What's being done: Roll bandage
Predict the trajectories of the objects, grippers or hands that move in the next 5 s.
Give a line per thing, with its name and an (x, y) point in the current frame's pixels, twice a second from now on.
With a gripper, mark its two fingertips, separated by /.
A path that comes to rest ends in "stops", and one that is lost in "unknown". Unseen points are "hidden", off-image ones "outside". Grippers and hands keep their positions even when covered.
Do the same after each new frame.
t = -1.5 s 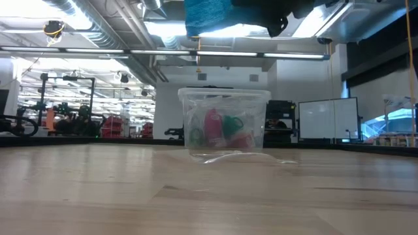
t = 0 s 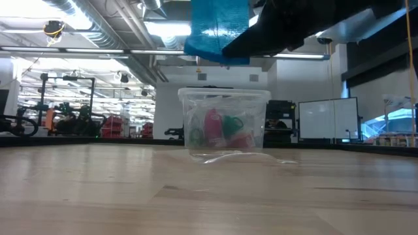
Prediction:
blue bandage roll: (217, 26) hidden hidden hidden hidden (239, 4) hidden hidden hidden hidden hidden
robot's right gripper: (223, 53)/(223, 54) outside outside outside outside outside outside outside outside outside outside

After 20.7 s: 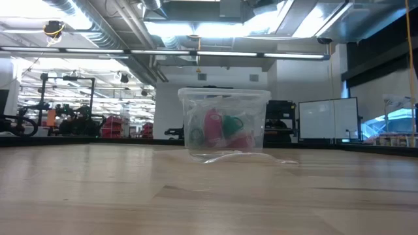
blue bandage roll: hidden hidden hidden (208, 16) (189, 68) (183, 102) (180, 130) (189, 101) (161, 107) (154, 127) (152, 141)
clear plastic wrapper: (227, 157) (227, 157) (227, 157) (227, 157) (227, 157) (228, 157) (228, 158) (229, 158) (229, 158) (285, 155) (287, 155)
robot's left gripper: outside outside outside (180, 15)/(180, 15) (167, 66)/(167, 66) (154, 115)/(154, 115) (147, 150)/(147, 150) (156, 100)/(156, 100) (130, 89)/(130, 89) (128, 115)/(128, 115) (126, 135)/(126, 135)
robot's right gripper: outside outside outside outside (180, 51)/(198, 58) (173, 76)/(193, 80) (178, 86)/(193, 88) (192, 74)/(200, 75) (223, 146)/(223, 140) (247, 113)/(248, 108) (161, 108)/(171, 111)

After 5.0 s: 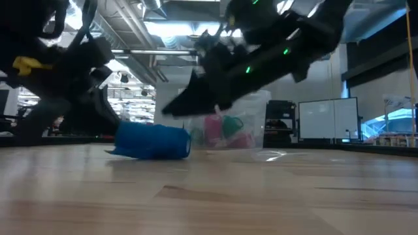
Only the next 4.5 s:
robot's left gripper: (126, 135)/(126, 135) (124, 143)/(124, 144) (127, 94)/(127, 94) (142, 128)/(142, 128) (123, 154)/(123, 154) (125, 135)/(125, 135) (129, 108)/(129, 108) (142, 73)/(142, 73) (166, 82)/(166, 82) (175, 100)/(176, 101)
robot's right gripper: (161, 108)/(171, 111) (155, 138)/(161, 136) (156, 142)/(160, 139) (155, 141)/(158, 138) (141, 107)/(145, 109) (142, 148)/(147, 146) (134, 163)/(140, 160) (156, 90)/(160, 93) (237, 124)/(235, 121) (264, 134)/(262, 131)

